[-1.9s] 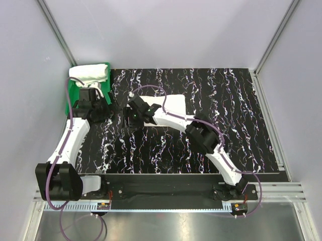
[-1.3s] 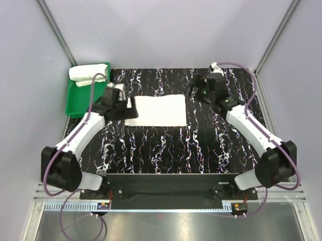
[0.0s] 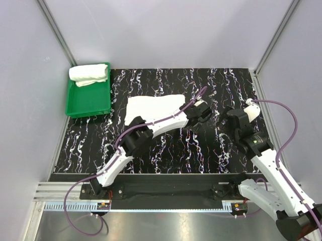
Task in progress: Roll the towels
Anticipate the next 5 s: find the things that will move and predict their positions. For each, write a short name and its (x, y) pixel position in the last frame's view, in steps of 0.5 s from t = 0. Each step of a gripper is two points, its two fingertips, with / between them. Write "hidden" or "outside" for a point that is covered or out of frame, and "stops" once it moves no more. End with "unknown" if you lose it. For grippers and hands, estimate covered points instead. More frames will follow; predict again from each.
white towel: (155, 110) (155, 111) (155, 113) (158, 124) (158, 127) (156, 128) (156, 128) (154, 128) (152, 128) (149, 129) (145, 130)
robot's left gripper: (179, 120)/(191, 128) (184, 124)/(186, 125) (181, 131)/(181, 131) (182, 146)/(182, 146) (178, 142)/(178, 142) (168, 145)/(168, 145) (168, 143)/(168, 143) (163, 144)/(163, 144) (158, 143)/(158, 143) (147, 148)/(147, 148) (144, 153)/(144, 153)
robot's right gripper: (217, 119)/(233, 128) (214, 122)/(229, 131) (212, 122)/(228, 130) (208, 120)/(224, 128) (197, 119)/(211, 125) (184, 122)/(195, 128) (177, 124)/(180, 125) (180, 129)/(183, 129) (193, 121)/(198, 122) (189, 118)/(195, 120) (164, 136)/(168, 137)

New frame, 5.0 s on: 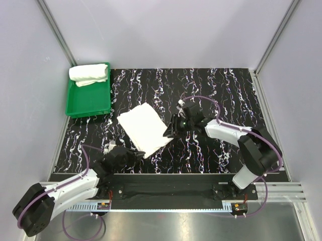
white towel: (145, 130) (145, 130) (144, 130) (143, 130) (143, 130) (144, 129) (146, 128) (150, 126) (152, 127) (179, 140) (179, 141)
robot's left gripper: (144, 153)/(144, 153) (142, 153)/(142, 153) (138, 157)/(140, 154) (137, 140)/(147, 138) (150, 141)/(159, 146) (146, 147)/(155, 153) (147, 145)/(156, 150) (150, 144)/(153, 146) (157, 147)/(159, 148) (187, 159)/(189, 159) (191, 156)/(192, 155)
robot's right gripper: (164, 136)/(168, 137) (160, 137)/(164, 138) (159, 135)/(162, 136) (158, 134)/(161, 135) (159, 133)/(162, 134) (159, 133)/(162, 134) (163, 129)/(165, 130) (169, 126)/(172, 127) (190, 112)/(197, 115) (205, 115)/(215, 118) (201, 135)/(203, 136)

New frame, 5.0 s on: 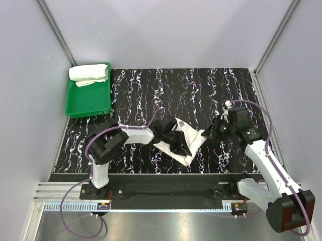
robot's left gripper: (191, 156)/(192, 155) (191, 158)/(192, 158) (190, 157)/(191, 157) (181, 154)/(187, 152) (183, 147)/(190, 151) (187, 153)/(195, 161) (183, 155)/(190, 162) (186, 157)/(188, 160) (185, 159)/(188, 161) (188, 163)/(190, 163) (184, 162)/(186, 161)
robot's right gripper: (202, 134)/(204, 135) (194, 140)/(196, 141) (194, 144)/(195, 145) (192, 143)/(193, 144) (192, 142)/(193, 143) (192, 142)/(193, 143) (192, 142)/(193, 142) (192, 141)/(193, 142) (201, 108)/(213, 115) (203, 124)/(213, 130) (195, 139)/(198, 142)

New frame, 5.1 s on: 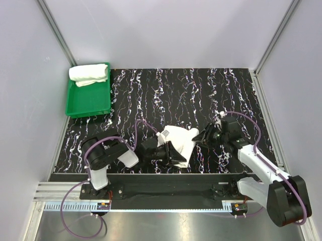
white towel: (177, 146) (175, 146) (173, 146) (170, 146) (168, 146) stops
robot's left gripper: (185, 161)/(186, 160) (182, 163)/(183, 161) (176, 167)/(181, 161) (167, 158)/(182, 157) (179, 158)/(194, 168) (174, 158)/(188, 168) (179, 157)/(188, 164) (177, 159)/(186, 166) (178, 159)/(181, 162) (178, 160)/(180, 161) (175, 161)/(178, 162)
robot's right gripper: (193, 139)/(196, 142) (184, 143)/(187, 145) (182, 141)/(185, 143) (181, 141)/(184, 143) (181, 141)/(184, 143) (181, 141)/(184, 143) (181, 142)/(184, 143) (180, 142)/(183, 143) (180, 141)/(184, 142) (183, 130)/(193, 133) (191, 123)/(204, 127)

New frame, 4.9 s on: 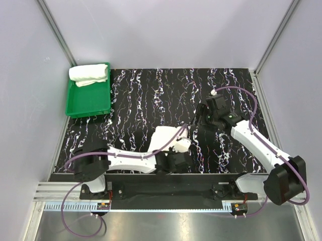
white towel: (168, 145) (165, 145) (162, 144) (158, 144) (155, 144) (151, 143) (149, 143) (154, 141) (161, 138) (168, 135) (175, 140)
robot's left gripper: (175, 161)/(178, 162) (169, 158)/(172, 158) (165, 159)/(167, 158) (164, 159)/(166, 158) (154, 159)/(161, 156) (150, 151)/(164, 153) (156, 154)/(171, 160) (149, 153)/(163, 157) (150, 146)/(159, 148) (162, 145)/(167, 146) (180, 158)/(184, 159)
robot's right gripper: (191, 123)/(203, 127) (187, 129)/(198, 134) (174, 134)/(178, 137) (166, 139)/(170, 141) (160, 139)/(163, 140) (157, 138)/(160, 140) (157, 138)/(160, 140) (157, 139)/(161, 140) (164, 132)/(169, 133) (177, 131)/(182, 132) (183, 135)/(189, 137)

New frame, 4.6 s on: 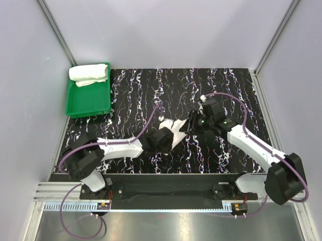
white towel: (171, 136) (177, 141) (183, 146) (184, 146) (183, 143) (185, 142) (188, 141) (190, 139) (190, 136) (187, 133) (187, 133)
robot's left gripper: (166, 147)/(171, 148) (181, 159)/(185, 160) (181, 159)/(184, 158) (179, 158)/(183, 157) (161, 154)/(173, 155) (163, 144)/(175, 147) (172, 144)/(181, 147) (174, 144)/(183, 146) (176, 144)/(184, 146) stops
robot's right gripper: (180, 130)/(185, 132) (184, 136)/(189, 138) (186, 144)/(191, 146) (183, 144)/(187, 146) (178, 138)/(182, 140) (178, 137)/(182, 139) (180, 136)/(185, 139) (188, 134)/(199, 139) (191, 145)/(203, 154) (188, 135)/(198, 145) (188, 132)/(197, 141)

